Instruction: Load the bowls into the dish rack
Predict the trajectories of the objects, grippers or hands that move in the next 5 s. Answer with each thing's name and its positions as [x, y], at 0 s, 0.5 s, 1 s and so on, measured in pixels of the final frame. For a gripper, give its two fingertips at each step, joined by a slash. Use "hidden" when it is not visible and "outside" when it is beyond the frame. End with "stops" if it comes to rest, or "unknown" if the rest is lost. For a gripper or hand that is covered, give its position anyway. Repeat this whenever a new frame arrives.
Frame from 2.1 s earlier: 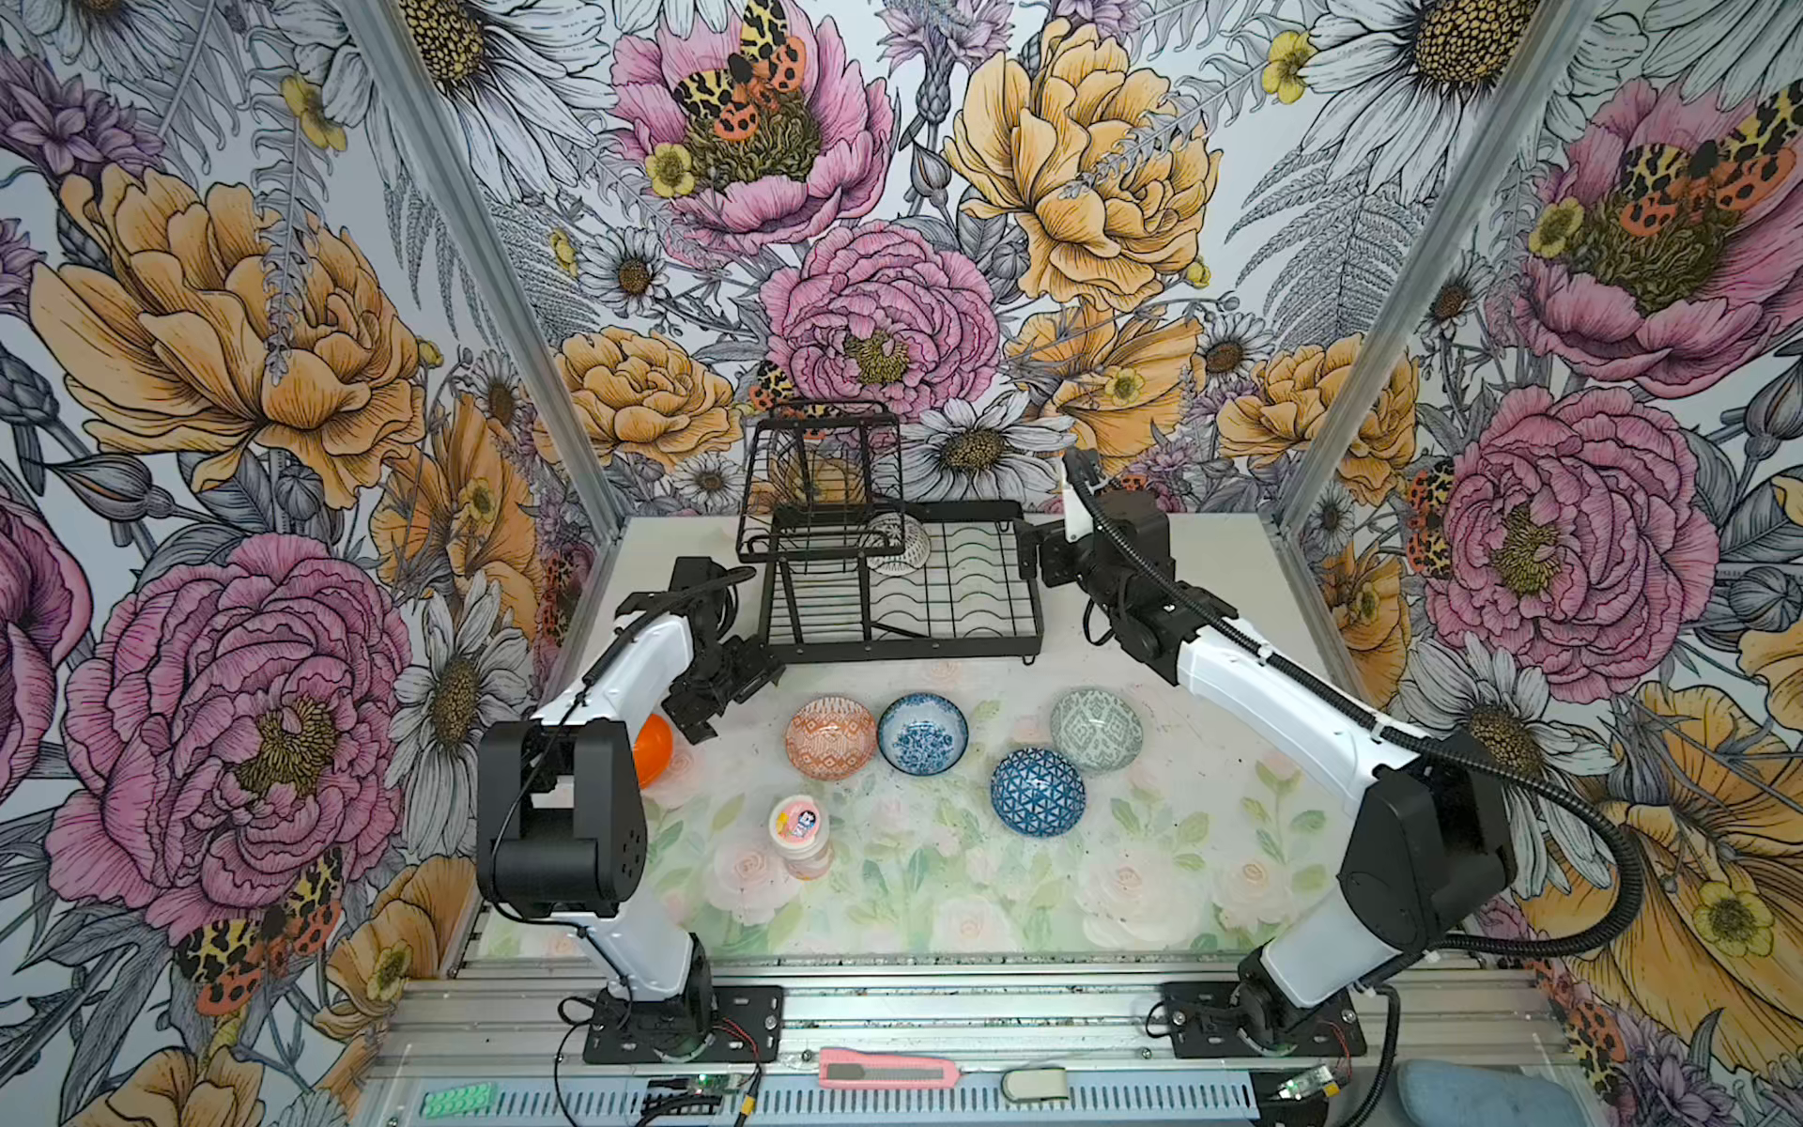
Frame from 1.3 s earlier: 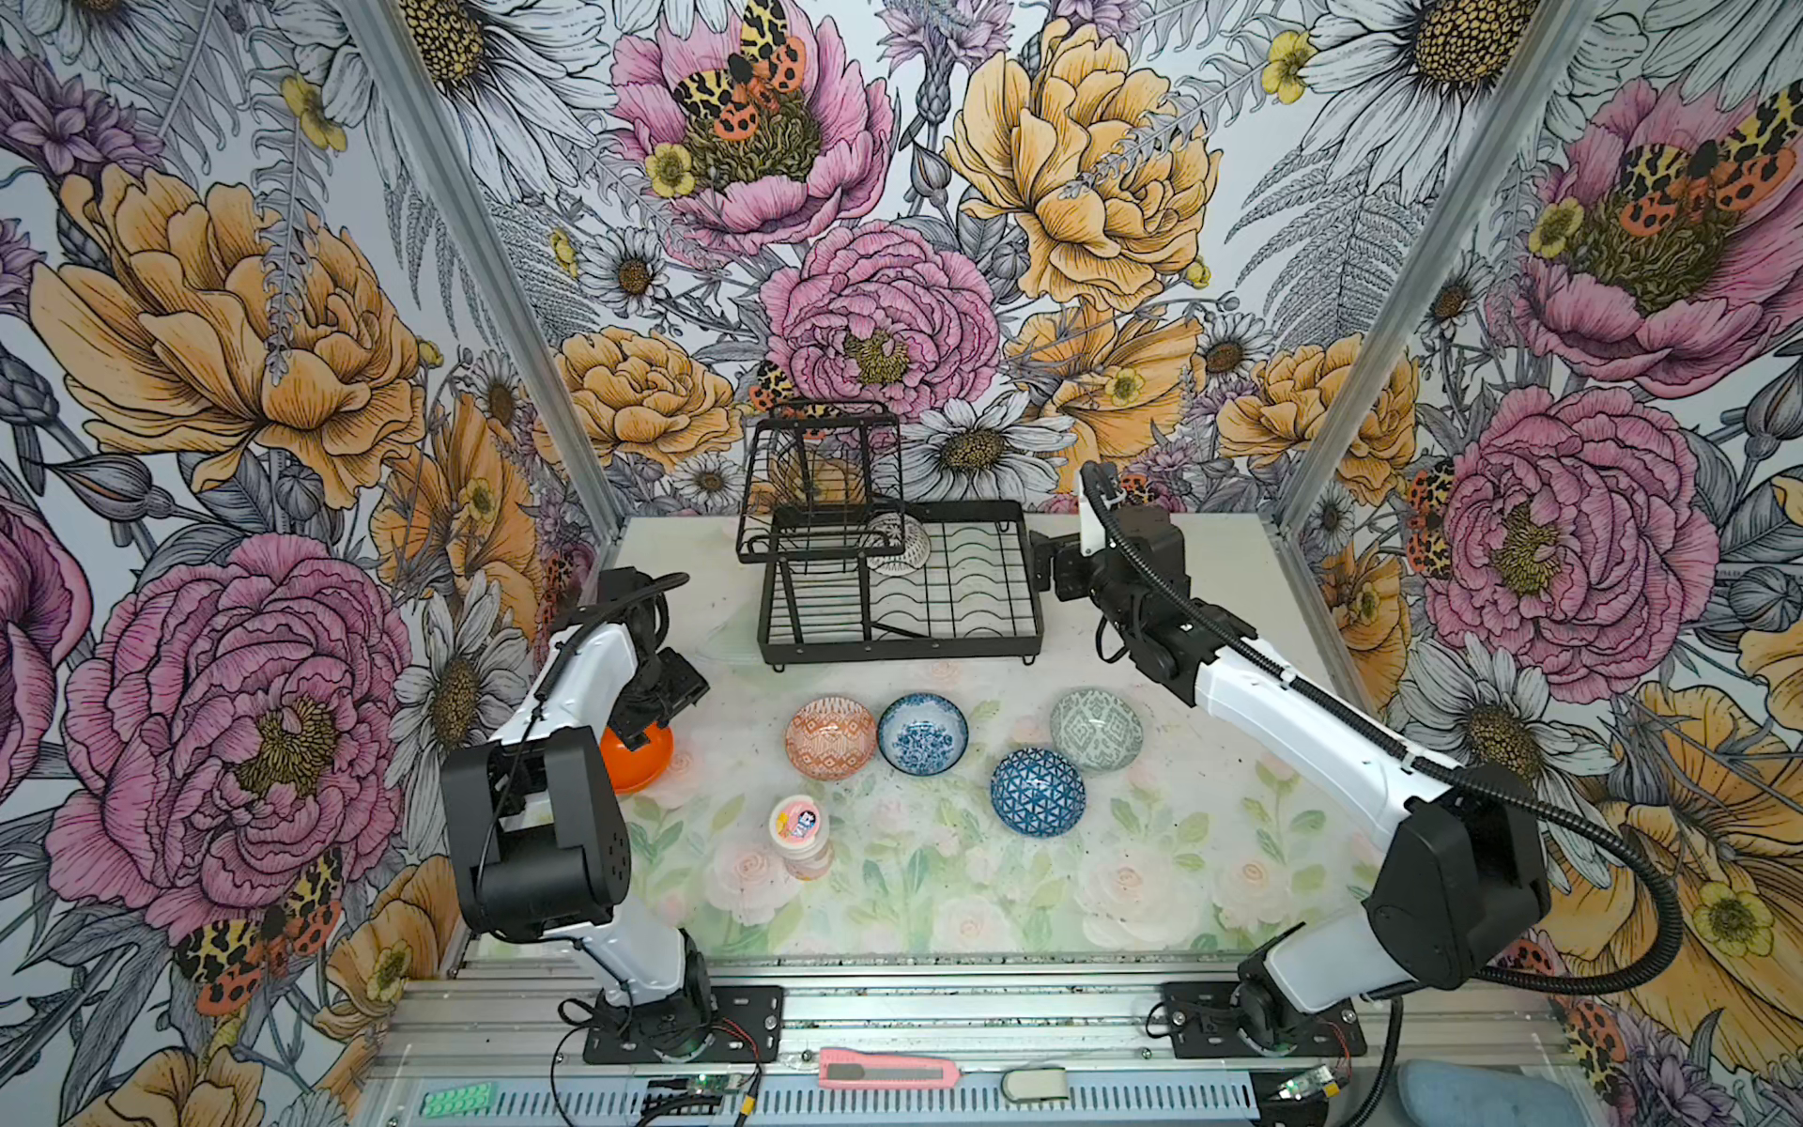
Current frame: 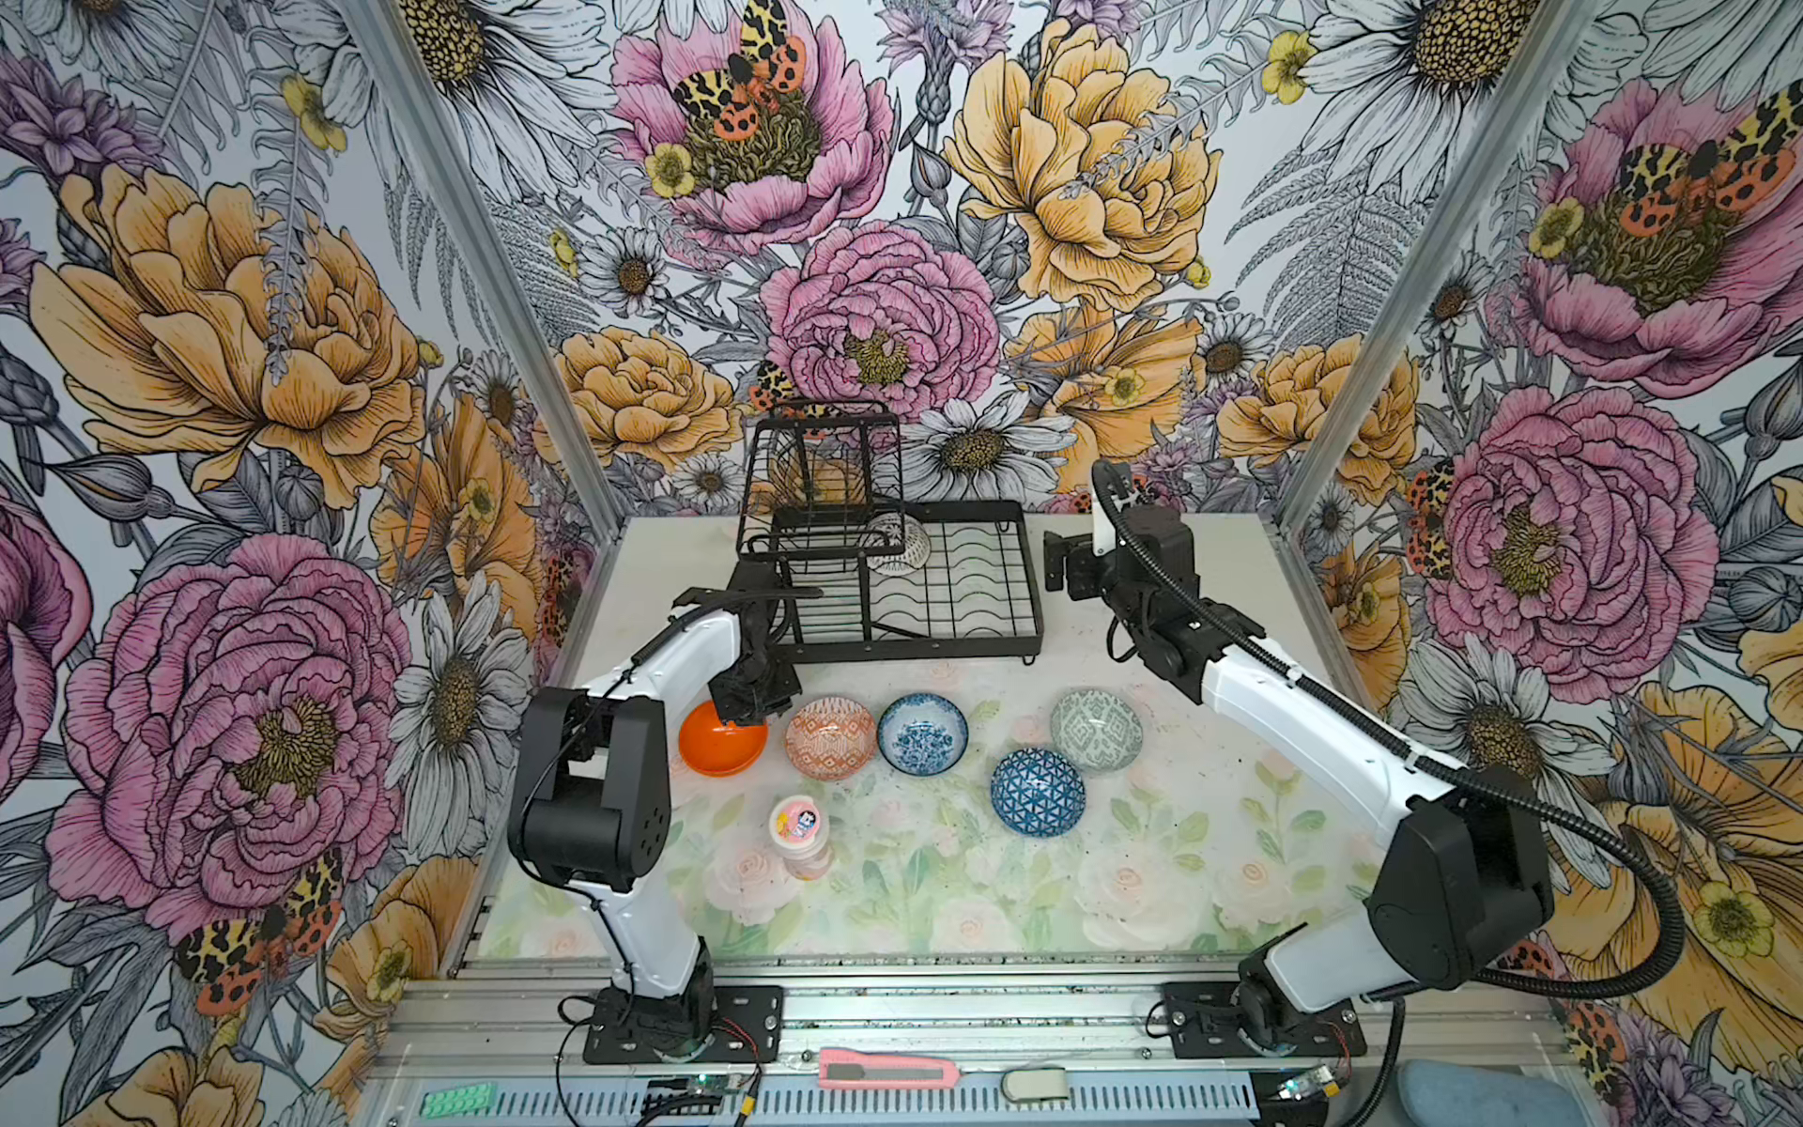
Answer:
plain orange bowl: [721, 735] [721, 735] [721, 735] [721, 735] [712, 704] [690, 627] [721, 527] [834, 394] [918, 391] [976, 380] [989, 364]
left gripper: [766, 718]/[747, 724] [730, 702]/[704, 710] [720, 716]/[699, 726] [710, 730]/[693, 743] [695, 711]/[682, 724] [671, 642]/[661, 654] [702, 550]/[695, 562] [814, 425]/[811, 440] [897, 420]/[898, 432] [952, 409]/[956, 420] [964, 395]/[970, 407]
right gripper: [1048, 535]/[1051, 589] [1051, 538]/[1054, 592] [1051, 538]/[1054, 592] [1051, 538]/[1054, 592] [1049, 521]/[1052, 575] [1045, 477]/[1048, 533] [1048, 411]/[1049, 467] [1062, 310]/[1059, 366] [1037, 292]/[1036, 342] [1015, 285]/[1017, 332] [1003, 295]/[1009, 345]

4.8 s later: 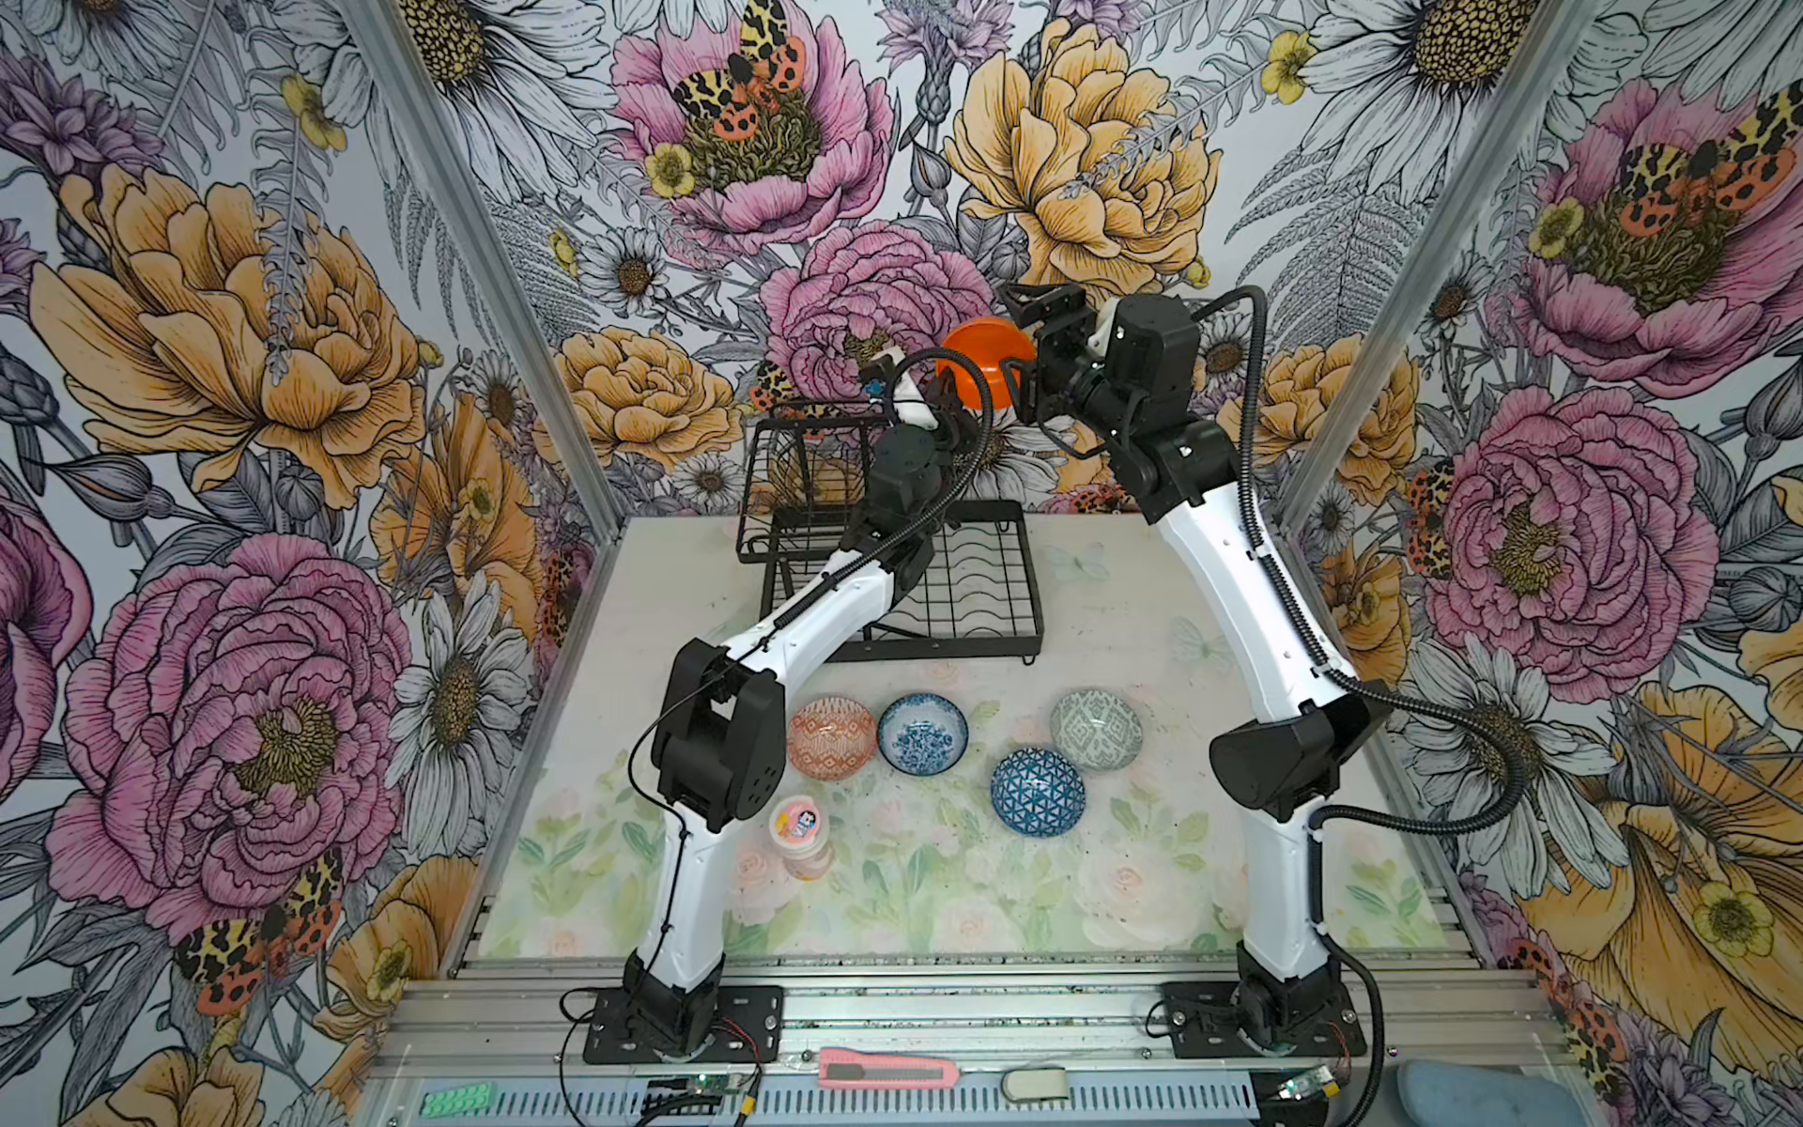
plain orange bowl: [986, 366] [995, 361] [992, 363] [992, 363] [991, 364] [1007, 361] [1034, 367] [1028, 416] [997, 524] [966, 536] [936, 547]
left gripper: [961, 397]/[966, 409] [969, 392]/[975, 406] [969, 394]/[975, 408] [969, 394]/[975, 409] [960, 391]/[978, 409] [948, 383]/[980, 414] [913, 374]/[948, 414] [834, 345]/[859, 389] [820, 394]/[842, 434] [813, 419]/[835, 457] [807, 443]/[827, 480]
right gripper: [1003, 290]/[1009, 341] [1003, 301]/[1009, 352] [1001, 316]/[1006, 355] [1000, 323]/[1006, 350] [999, 324]/[1005, 349] [1015, 325]/[1020, 350] [1037, 334]/[1044, 358] [1022, 384]/[1031, 403] [992, 499]/[1000, 516] [961, 509]/[969, 526] [930, 519]/[939, 536]

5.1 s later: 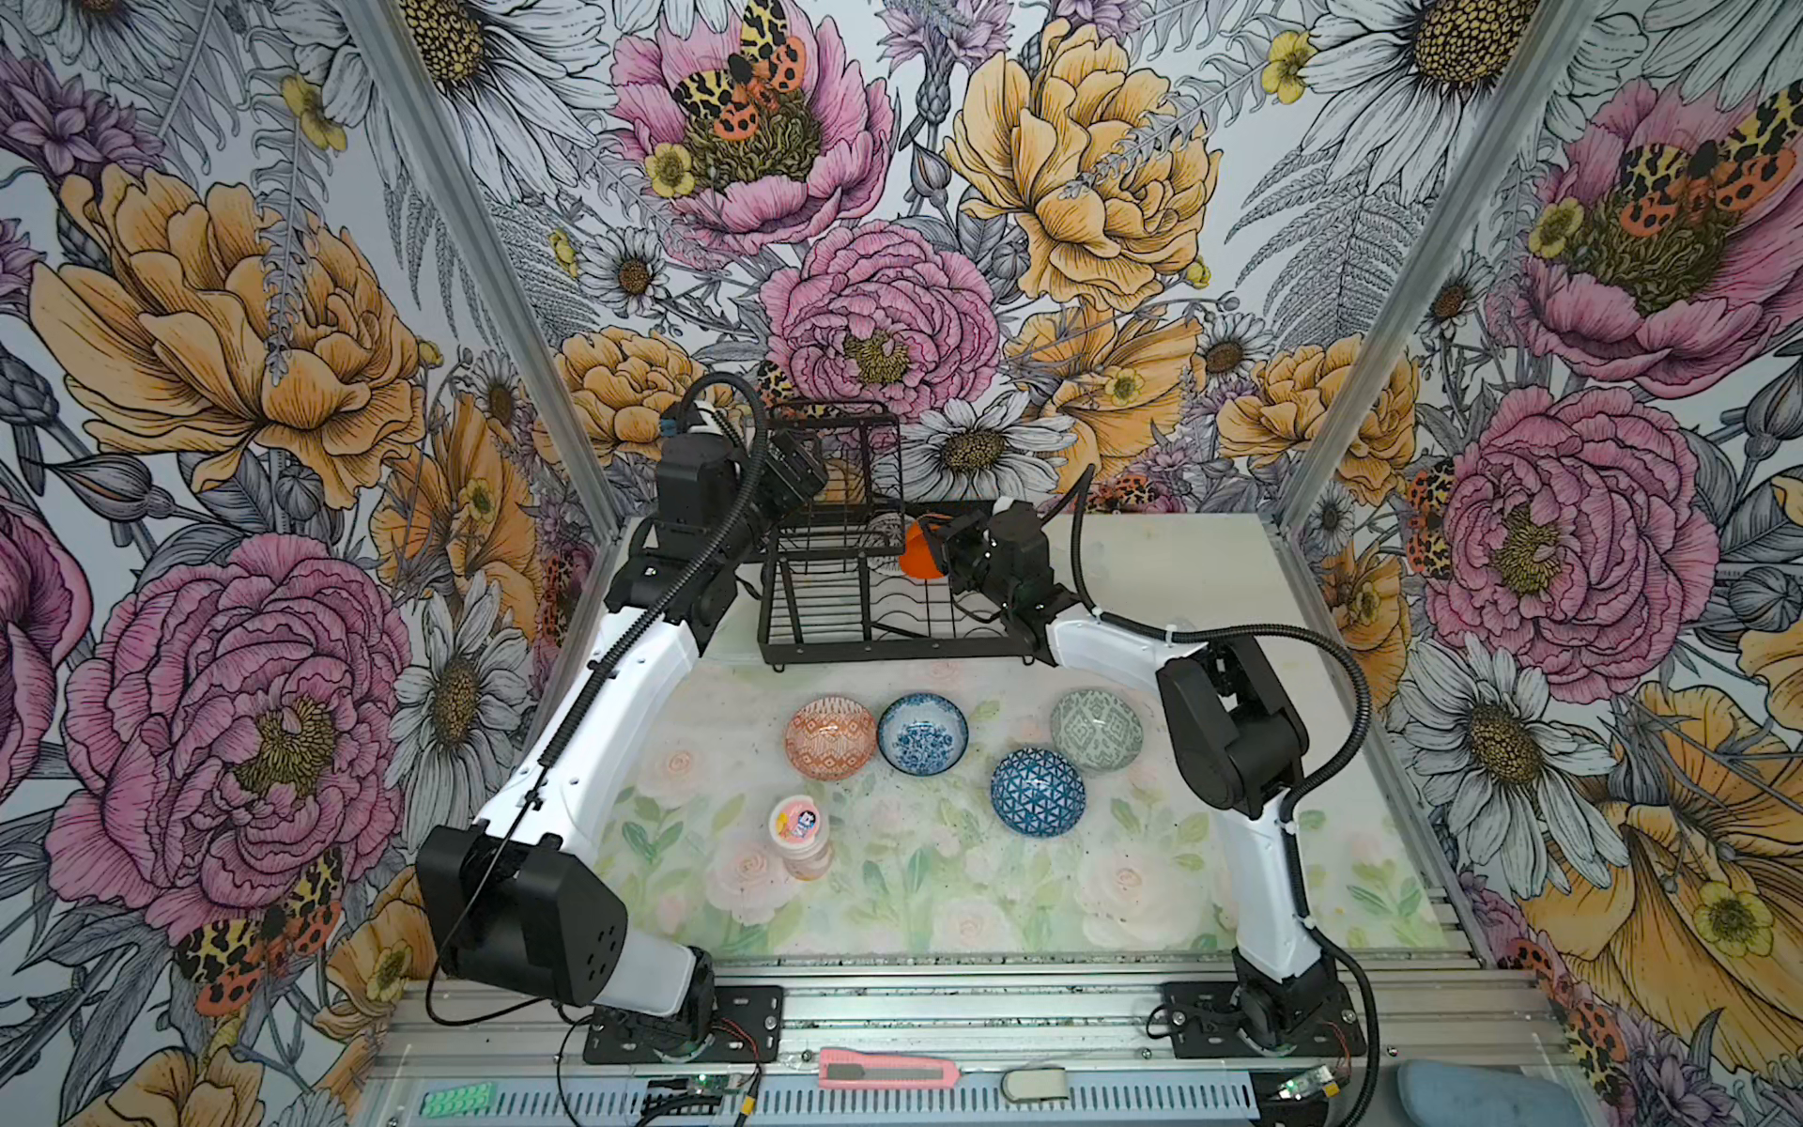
plain orange bowl: [930, 549] [916, 563] [901, 569] stops
left gripper: [806, 448]/[825, 485] [807, 453]/[825, 490] [811, 464]/[828, 499] [818, 477]/[836, 508] [823, 479]/[842, 510] [823, 479]/[842, 510] [826, 479]/[846, 510] [831, 479]/[851, 510] stops
right gripper: [924, 521]/[933, 538] [915, 539]/[922, 556] [903, 547]/[910, 564] [892, 542]/[900, 558] [889, 538]/[898, 555] [887, 537]/[896, 554] [889, 539]/[897, 556] [890, 544]/[899, 561] stops

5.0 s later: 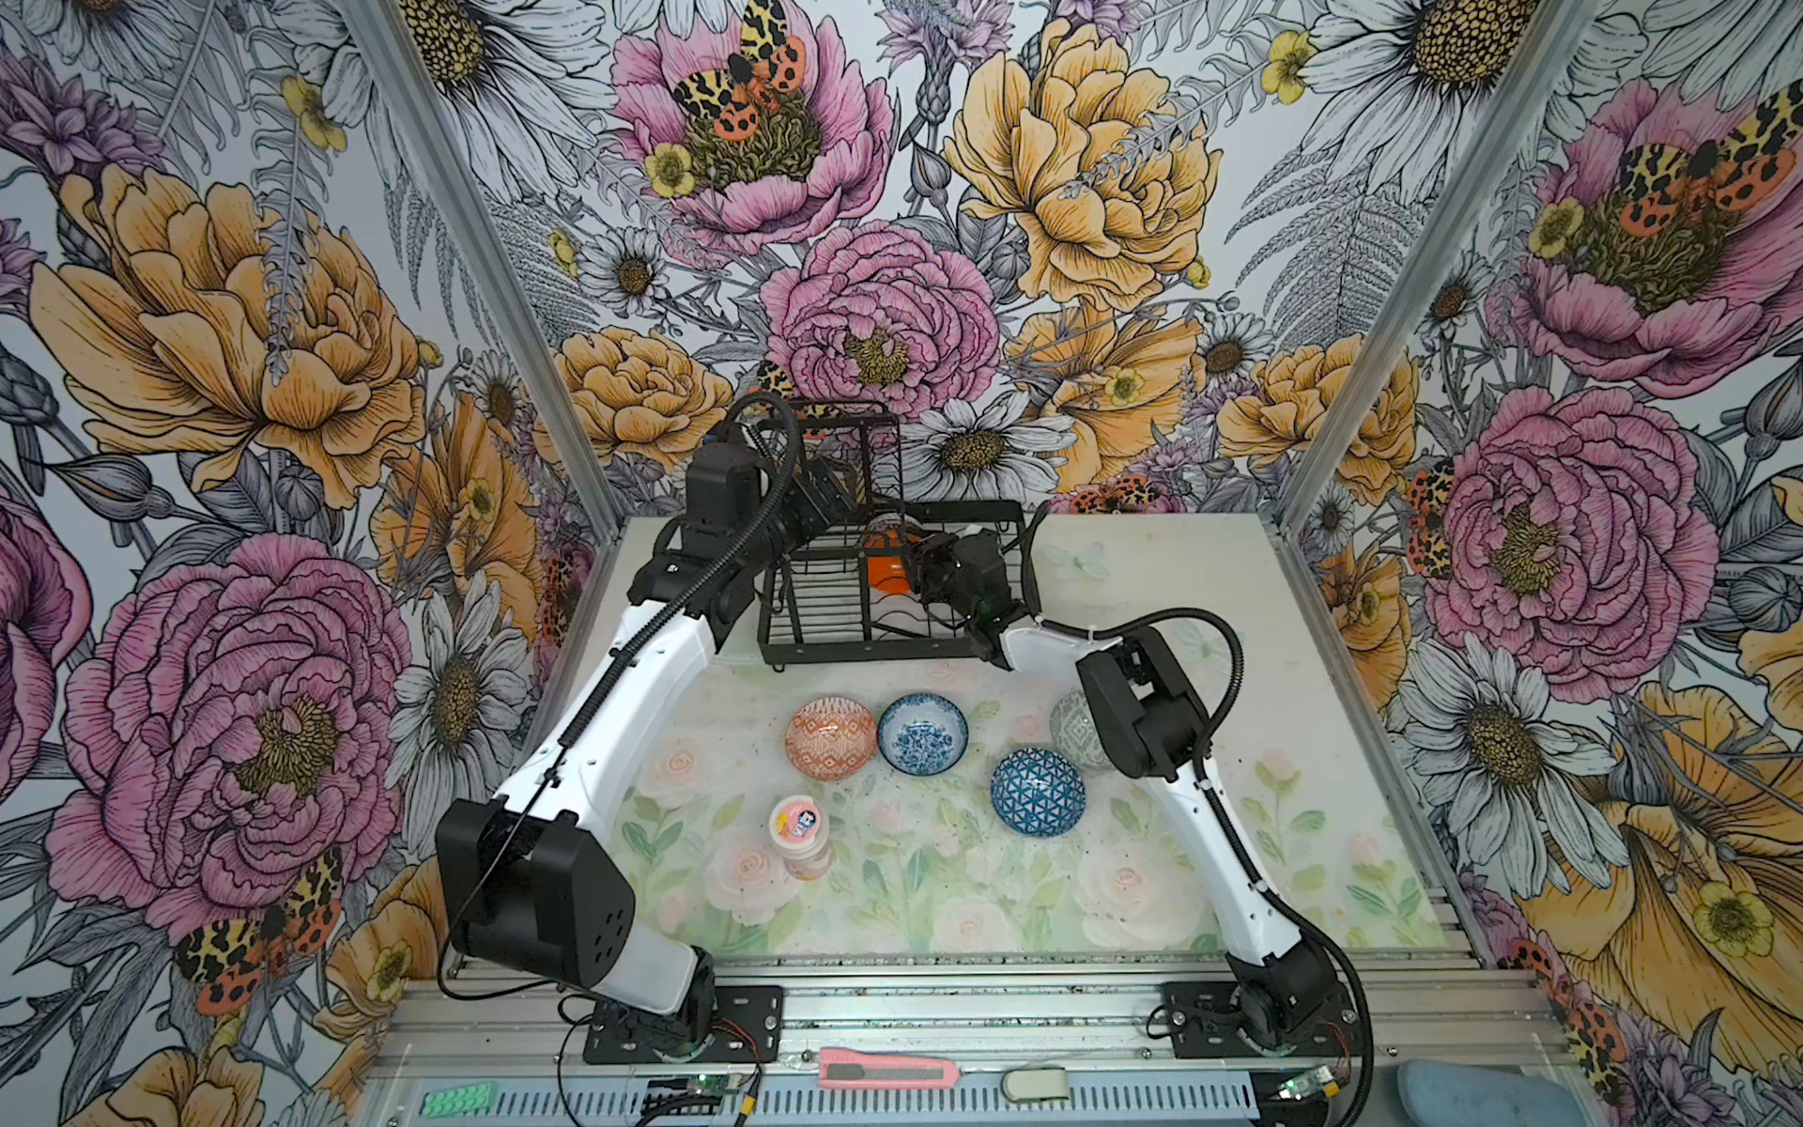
left gripper: [837, 468]/[856, 502] [837, 464]/[856, 498] [837, 462]/[856, 496] [832, 458]/[850, 493] [805, 470]/[820, 505] [783, 514]/[800, 549] [800, 592]/[818, 627] [814, 665]/[829, 694] [819, 690]/[826, 718] [820, 717]/[814, 747] [811, 735]/[803, 759]
right gripper: [901, 535]/[907, 569] [913, 529]/[917, 572] [926, 526]/[927, 571] [941, 522]/[940, 568] [967, 507]/[969, 558] [985, 500]/[995, 545] [973, 546]/[979, 575] [966, 611]/[966, 635] [975, 630]/[981, 655] stops

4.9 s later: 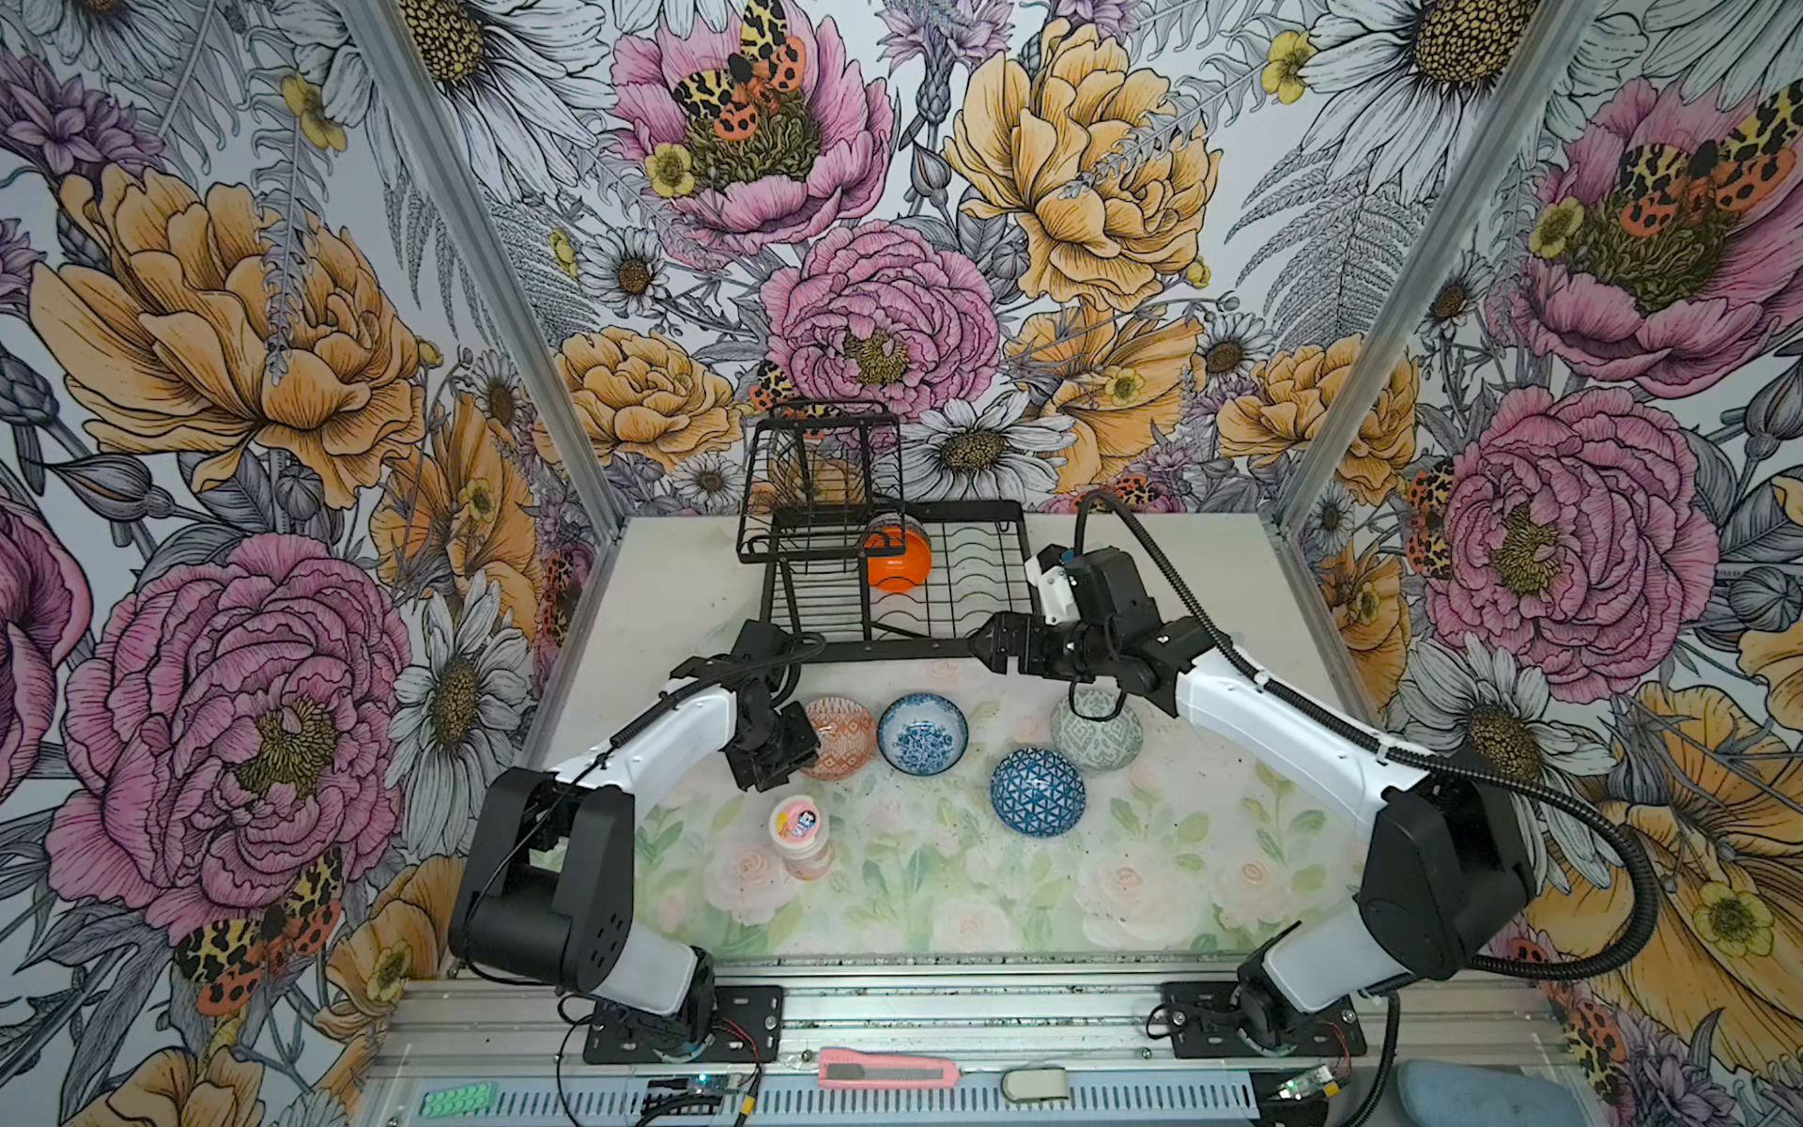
red and white patterned bowl: [828, 735] [825, 734] [790, 706] [726, 650] [719, 543] [804, 420] [922, 387] [983, 390] stops
left gripper: [811, 733]/[803, 761] [806, 735]/[796, 755] [770, 715]/[759, 733] [709, 671]/[700, 687] [703, 575]/[698, 589] [782, 459]/[782, 473] [894, 417]/[897, 431] [954, 415]/[960, 429] stops
right gripper: [969, 634]/[978, 656] [969, 636]/[978, 658] [963, 619]/[969, 641] [970, 570]/[970, 597] [990, 496]/[986, 528] [1008, 414]/[1008, 452] [1028, 328]/[1045, 379] [1014, 300]/[1030, 355] [1013, 308]/[1024, 367] [1007, 326]/[1018, 368] [1001, 337]/[1010, 364]

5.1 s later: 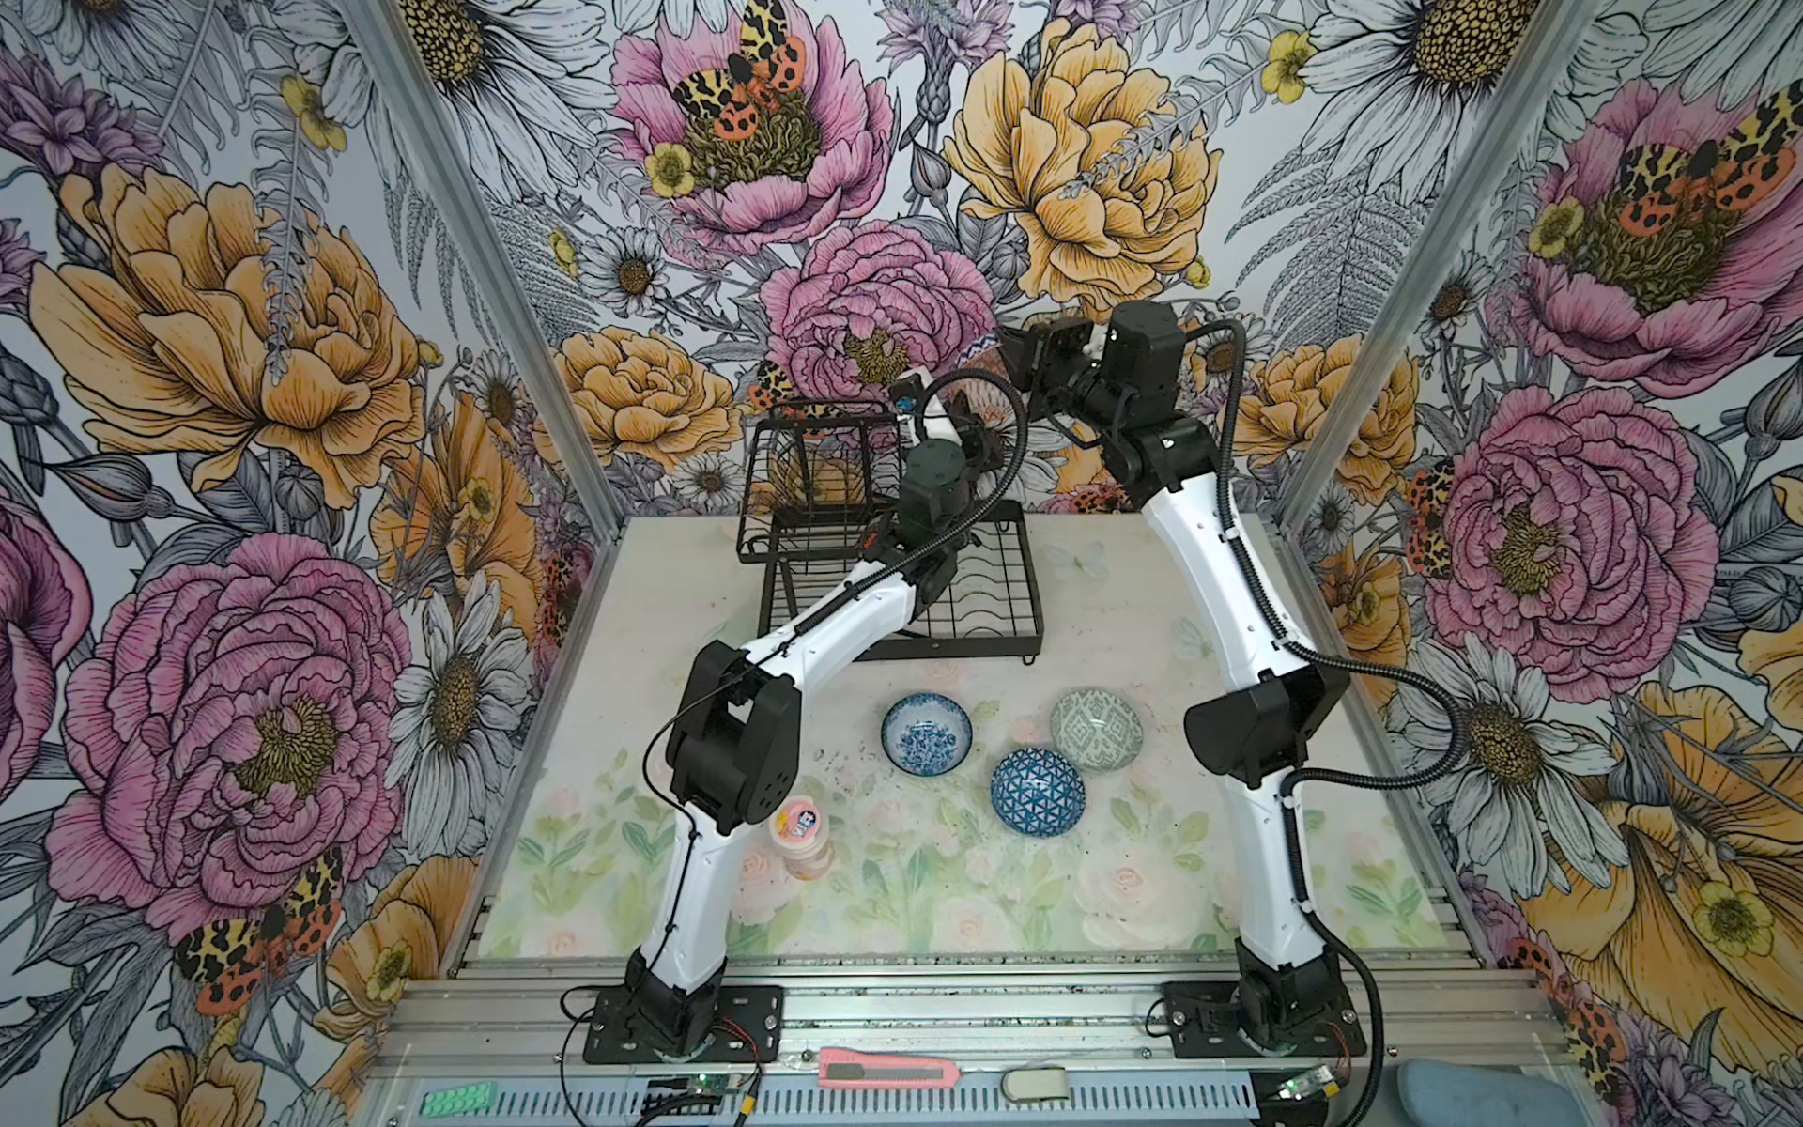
red and white patterned bowl: [986, 386] [980, 386] [1028, 380] [1040, 447] [1015, 516] [981, 549] [947, 572] [923, 588] [903, 594] stops
left gripper: [961, 406]/[972, 423] [949, 400]/[983, 423] [955, 403]/[989, 440] [912, 397]/[940, 441] [883, 426]/[902, 467] [865, 463]/[880, 500] [851, 499]/[862, 533] [848, 526]/[859, 557] stops
right gripper: [1000, 338]/[1009, 363] [995, 338]/[1003, 363] [1034, 341]/[1042, 366] [1034, 407]/[1044, 428] [1001, 485]/[1013, 502] [967, 520]/[978, 537] [933, 541]/[944, 558] [912, 554]/[924, 571] [896, 562]/[907, 579] stops

